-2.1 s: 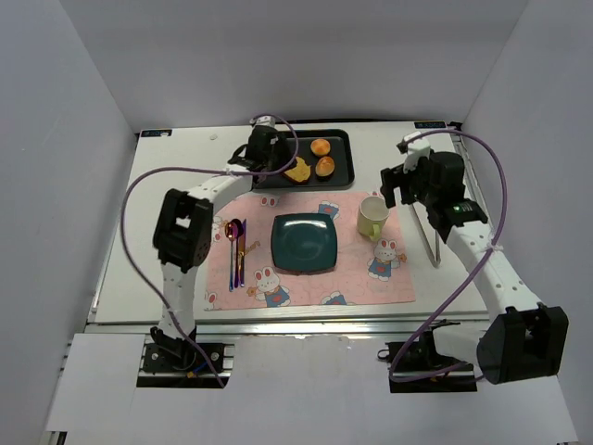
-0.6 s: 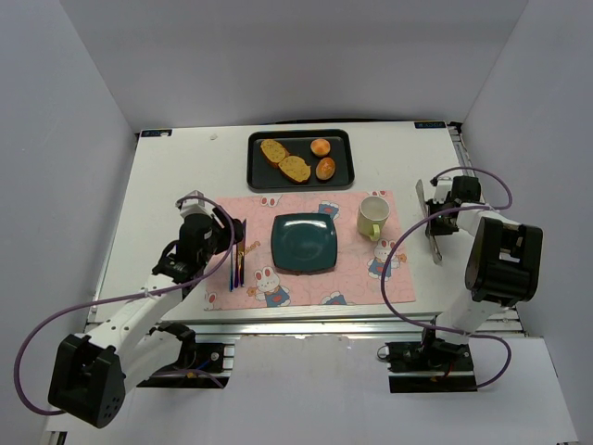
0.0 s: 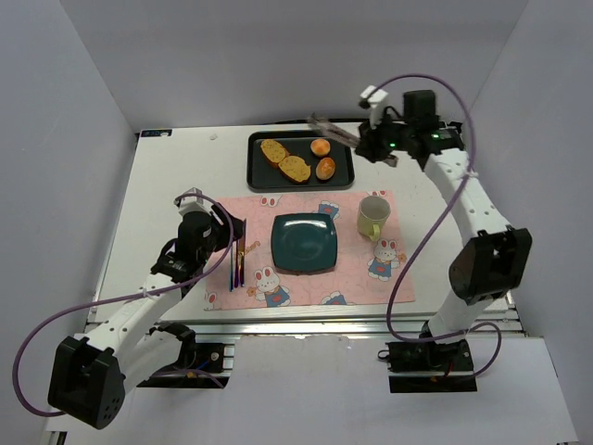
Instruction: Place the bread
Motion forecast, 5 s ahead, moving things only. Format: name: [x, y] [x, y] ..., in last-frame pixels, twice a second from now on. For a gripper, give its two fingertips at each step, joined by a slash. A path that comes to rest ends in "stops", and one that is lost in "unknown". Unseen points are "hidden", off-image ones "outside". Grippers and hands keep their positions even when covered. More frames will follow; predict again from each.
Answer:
metal tongs: [352, 141] [319, 163] [316, 173] [314, 175] [312, 179] [309, 178] [314, 188] [333, 234] [334, 244] [350, 172] [349, 177]
bread slice: [295, 169] [295, 169] [295, 169] [294, 169] [293, 169] [289, 164] [284, 170] [297, 225] [298, 239] stops
robot's right gripper: [356, 151]/[362, 144] [312, 179]/[318, 172] [317, 180]/[324, 171] [312, 187]/[321, 178] [315, 191]/[321, 184] [315, 192]/[318, 188] [318, 189]/[321, 185] [345, 252]/[347, 247] [340, 253]/[344, 242] [352, 176]/[358, 174] [346, 182]/[357, 184]

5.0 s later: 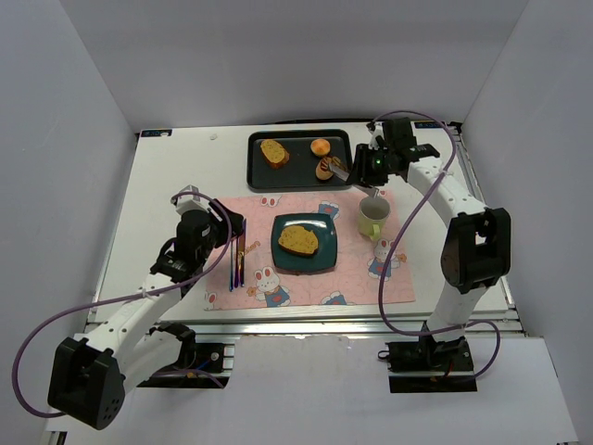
metal tongs: [348, 177] [347, 177] [344, 177] [342, 177] [351, 197] [363, 223] [367, 234] [360, 211] [350, 178] [342, 161] [339, 161]
oval sesame bun: [325, 168] [325, 168] [325, 168] [324, 167] [324, 188] [326, 215] [325, 229] stops
robot's right gripper: [346, 183]/[357, 184] [344, 182]/[356, 184] [342, 181]/[355, 185] [342, 183]/[350, 186] [355, 190]/[362, 186] [373, 239]/[378, 233] [369, 245]/[378, 234] [367, 230]/[375, 219] [346, 172]/[351, 163] [349, 161]/[354, 149] [344, 162]/[349, 149]

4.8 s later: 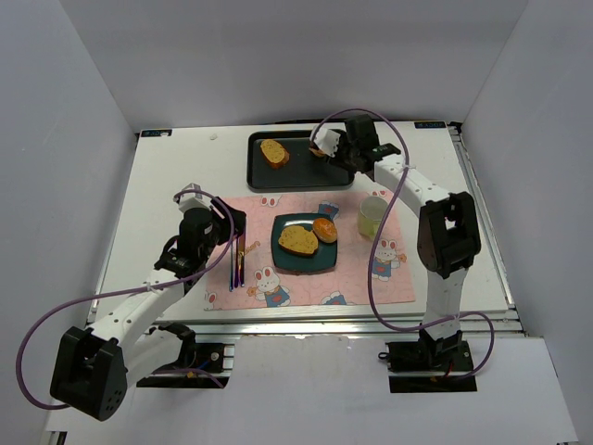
metal tongs: [339, 161] hidden hidden hidden hidden [341, 168] [337, 224] [339, 243] [339, 248] [339, 238] [431, 199]
small round bun: [319, 147] hidden hidden hidden hidden [310, 156] [296, 218] [300, 237] [300, 240] stops
robot's left gripper: [226, 222]/[243, 212] [226, 222]/[243, 212] [226, 222]/[243, 212] [226, 222]/[243, 211] [226, 222]/[243, 211] [226, 222]/[243, 211] [225, 220]/[242, 210] [224, 222]/[241, 212] [224, 223]/[241, 212] [236, 217]/[237, 217] [252, 225]/[264, 220]
robot's right gripper: [346, 161]/[350, 149] [345, 168]/[349, 155] [347, 167]/[351, 155] [350, 164]/[353, 154] [350, 165]/[351, 161] [351, 175]/[353, 172] [354, 237]/[355, 232] [355, 254]/[356, 244] [356, 263]/[357, 249] [359, 233]/[360, 230] [430, 217]/[433, 217]

